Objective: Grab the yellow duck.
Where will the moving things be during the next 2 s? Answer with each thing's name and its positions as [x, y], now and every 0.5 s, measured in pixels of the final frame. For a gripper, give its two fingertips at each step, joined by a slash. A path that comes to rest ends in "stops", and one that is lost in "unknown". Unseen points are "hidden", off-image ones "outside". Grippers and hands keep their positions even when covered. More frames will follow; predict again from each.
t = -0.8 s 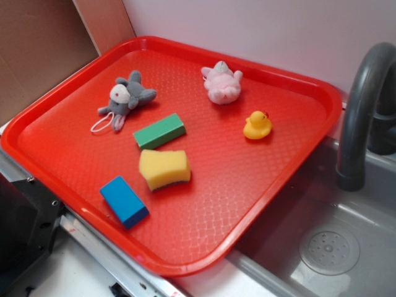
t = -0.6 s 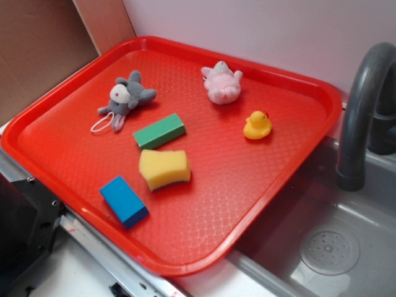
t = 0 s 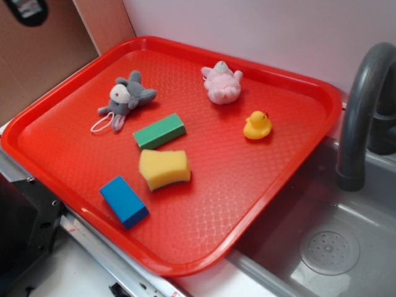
robot's right gripper: outside/[48, 8] outside/[163, 27] [269, 60]/[257, 104] [271, 96]/[259, 133] [271, 116]/[262, 139]

